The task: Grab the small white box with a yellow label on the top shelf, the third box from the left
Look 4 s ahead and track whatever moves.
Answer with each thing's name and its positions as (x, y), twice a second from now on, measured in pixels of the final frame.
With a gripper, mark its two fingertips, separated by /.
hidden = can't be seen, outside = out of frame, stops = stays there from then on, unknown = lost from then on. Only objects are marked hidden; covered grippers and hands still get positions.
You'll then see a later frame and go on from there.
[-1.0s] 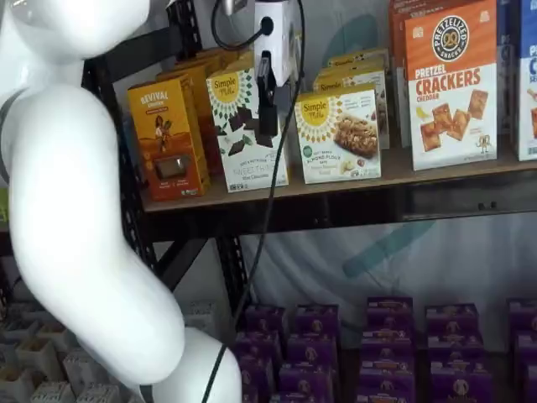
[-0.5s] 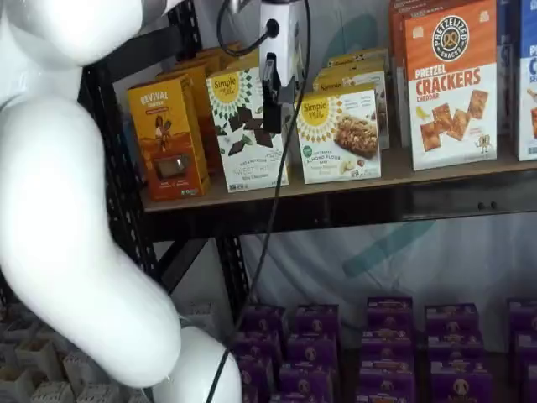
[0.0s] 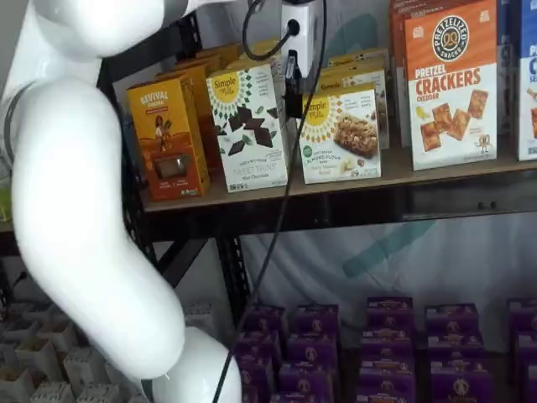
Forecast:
small white and yellow snack bar box: (337, 134) (337, 134) (337, 134) (337, 134) (337, 134) (337, 134) (334, 134) (317, 140) (289, 153)
gripper: (293, 115)/(303, 82) (309, 121)/(317, 92) (313, 129)/(321, 109) (315, 131)/(321, 115) (318, 129)/(323, 115) (319, 129)/(322, 120) (317, 129)/(320, 122) (302, 130)/(305, 123) (271, 143)/(276, 136)

